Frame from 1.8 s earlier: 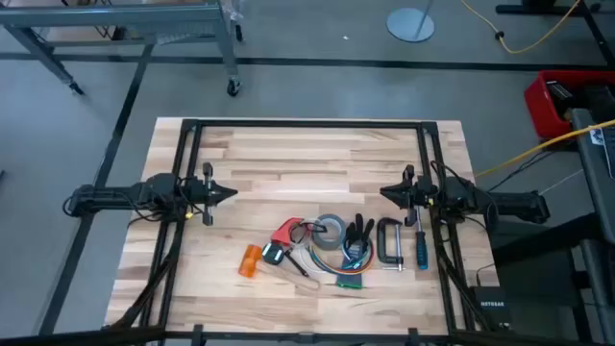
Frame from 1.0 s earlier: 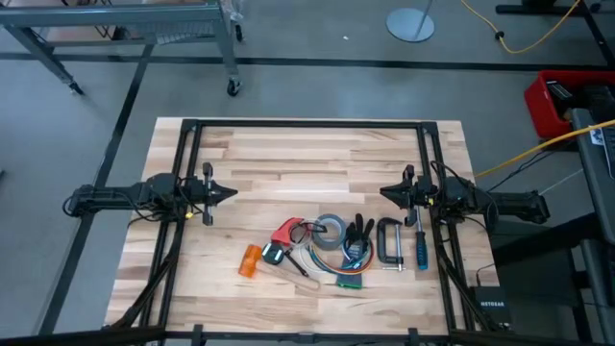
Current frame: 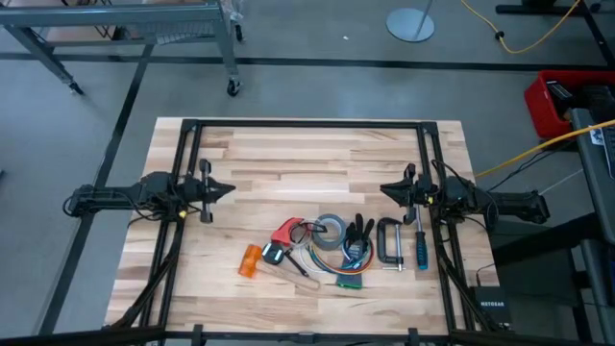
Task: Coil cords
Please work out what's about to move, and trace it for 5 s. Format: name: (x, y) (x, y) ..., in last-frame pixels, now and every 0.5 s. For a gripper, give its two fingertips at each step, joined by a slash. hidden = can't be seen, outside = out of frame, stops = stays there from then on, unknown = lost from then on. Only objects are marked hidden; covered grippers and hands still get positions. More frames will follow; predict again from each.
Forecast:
black tape measure: (273, 254) (273, 254) (273, 254) (273, 254) (273, 254) (273, 255) (274, 257) (274, 254) (278, 237) (290, 198) (301, 180)
thin green wire: (274, 255) (274, 255) (274, 255) (274, 255) (274, 255) (275, 256) (275, 258) (276, 255) (280, 237) (293, 199) (303, 180)
robot's left gripper: (236, 188)/(236, 188) (233, 185)/(233, 185) (246, 189)/(246, 189) (243, 215)/(245, 218) (255, 232)/(259, 238) (266, 244)/(270, 250) (268, 251)/(271, 256) (268, 255)/(268, 255) (274, 235)/(274, 235) (286, 196)/(286, 196) (293, 181)/(293, 181)
robot's right gripper: (380, 190)/(380, 188) (384, 184)/(384, 182) (384, 181)/(384, 178) (384, 181)/(384, 178) (382, 186)/(382, 183) (381, 190)/(381, 187) (380, 190)/(380, 188) (381, 190)/(381, 188) (381, 190)/(381, 187) (382, 183)/(382, 181) (368, 183)/(368, 180)

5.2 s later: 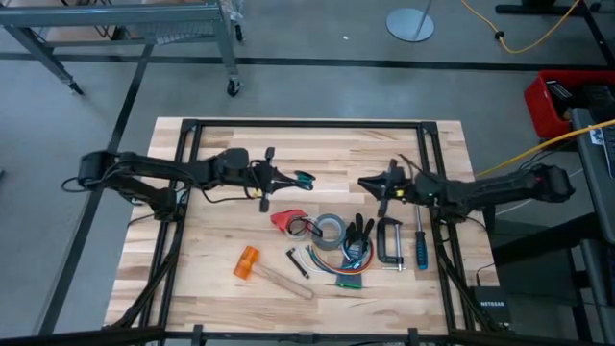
robot's right gripper: (357, 183)/(357, 180) (326, 183)/(327, 180) (316, 186)/(316, 183) (315, 185)/(316, 182) (315, 185)/(316, 182) (316, 186)/(316, 183) (315, 191)/(315, 188) (315, 193)/(315, 190) (309, 193)/(309, 192) (314, 196)/(314, 196) (316, 192)/(316, 191)

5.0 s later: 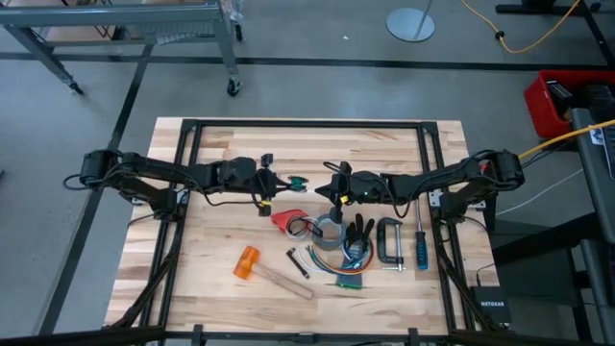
black tape measure: (297, 184) (299, 189) (300, 193) (298, 194) (296, 195) (297, 197) (292, 188) (285, 175) (283, 185) (285, 189) (284, 195)
thin green wire: (298, 184) (300, 189) (301, 193) (298, 194) (297, 195) (299, 197) (295, 187) (289, 175) (287, 186) (289, 191) (286, 194)
robot's left gripper: (292, 187)/(292, 187) (295, 194)/(295, 194) (296, 198)/(296, 198) (296, 202)/(296, 202) (295, 203)/(295, 203) (296, 202)/(296, 202) (294, 191)/(294, 191) (282, 179)/(282, 179) (278, 189)/(278, 189) (279, 193)/(279, 193) (279, 194)/(279, 194)
robot's right gripper: (316, 192)/(316, 191) (310, 192)/(310, 192) (309, 191)/(309, 191) (300, 191)/(300, 190) (298, 192)/(298, 191) (292, 195)/(292, 194) (296, 196)/(296, 195) (304, 194)/(305, 193) (299, 195)/(303, 182) (297, 196)/(299, 186) (298, 192)/(298, 190)

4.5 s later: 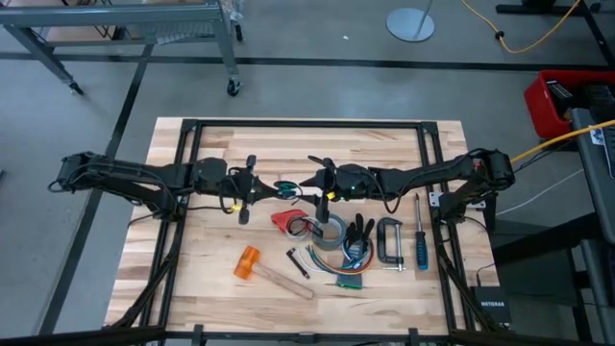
black tape measure: (285, 189) (284, 195) (283, 201) (281, 187) (279, 174) (272, 183) (275, 211) (273, 215) (268, 200) (262, 186) (262, 191)
thin green wire: (289, 191) (286, 194) (283, 196) (286, 188) (288, 181) (287, 183) (284, 192) (282, 192) (282, 186) (282, 180) (281, 181)
robot's left gripper: (279, 193)/(279, 193) (279, 194)/(279, 194) (278, 204)/(278, 204) (280, 204)/(280, 204) (279, 176)/(279, 176) (268, 189)/(268, 189) (268, 221)/(268, 221) (268, 217)/(268, 217) (283, 173)/(283, 173) (266, 174)/(266, 174) (253, 184)/(253, 184)
robot's right gripper: (297, 196)/(299, 186) (298, 192)/(298, 190) (289, 182)/(289, 182) (287, 182)/(287, 181) (308, 193)/(308, 193) (311, 166)/(311, 165) (298, 142)/(299, 142) (301, 155)/(301, 154) (323, 178)/(323, 178) (333, 179)/(333, 179) (331, 174)/(331, 174)

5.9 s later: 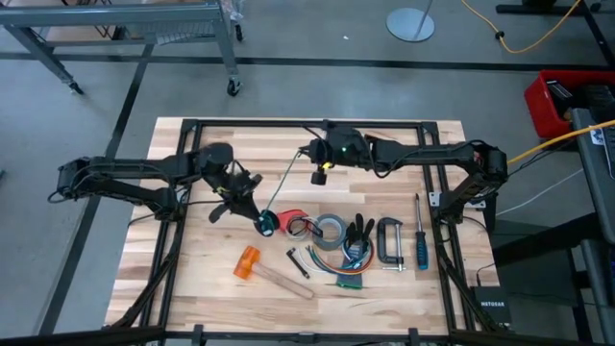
black tape measure: (266, 223) (263, 224) (270, 218) (273, 199) (277, 179) (280, 171) (282, 173) (283, 174) (283, 177) (286, 179) (291, 178)
thin green wire: (279, 191) (276, 194) (282, 194) (283, 183) (285, 172) (286, 168) (287, 169) (287, 171) (287, 175) (289, 176) (292, 176)
robot's left gripper: (259, 223)/(259, 223) (254, 225)/(254, 225) (262, 215)/(262, 215) (275, 178)/(275, 178) (273, 164)/(273, 164) (275, 173)/(275, 173) (277, 176)/(277, 176) (277, 177)/(277, 177) (277, 182)/(277, 182) (277, 182)/(277, 182) (278, 171)/(278, 171)
robot's right gripper: (300, 148)/(300, 148) (300, 157)/(300, 156) (298, 163)/(299, 158) (307, 176)/(309, 164) (317, 183)/(319, 171) (300, 173)/(303, 161) (292, 185)/(293, 174) (289, 181)/(290, 172) (289, 178)/(289, 175) (289, 179)/(289, 179) (293, 180)/(293, 180)

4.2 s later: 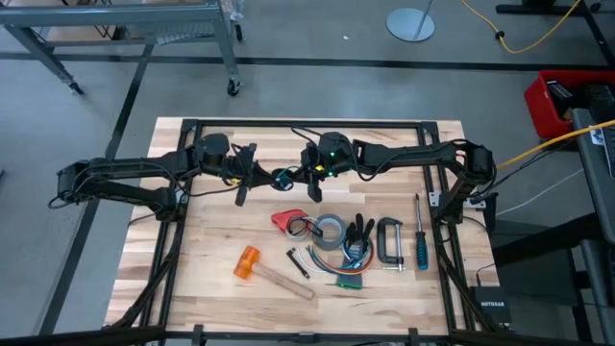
black tape measure: (283, 179) (288, 178) (294, 178) (298, 179) (299, 187) (299, 193) (298, 195) (298, 195) (299, 192) (294, 176) (290, 162)
thin green wire: (286, 176) (290, 176) (294, 176) (297, 177) (298, 184) (298, 189) (298, 191) (298, 192) (296, 188) (288, 179) (282, 175)
robot's left gripper: (277, 182)/(277, 182) (277, 180)/(277, 180) (278, 172)/(278, 172) (277, 163)/(278, 171) (290, 169)/(290, 177) (301, 179)/(301, 185) (303, 182)/(303, 187) (303, 185)/(303, 185) (299, 173)/(299, 173) (276, 177)/(276, 177) (275, 187)/(275, 187)
robot's right gripper: (289, 179)/(289, 178) (290, 179)/(290, 179) (294, 179)/(294, 178) (308, 180)/(308, 180) (307, 188)/(307, 188) (306, 192)/(306, 192) (306, 194)/(306, 194) (306, 194)/(306, 194) (308, 195)/(308, 195) (304, 178)/(304, 178) (294, 147)/(294, 147)

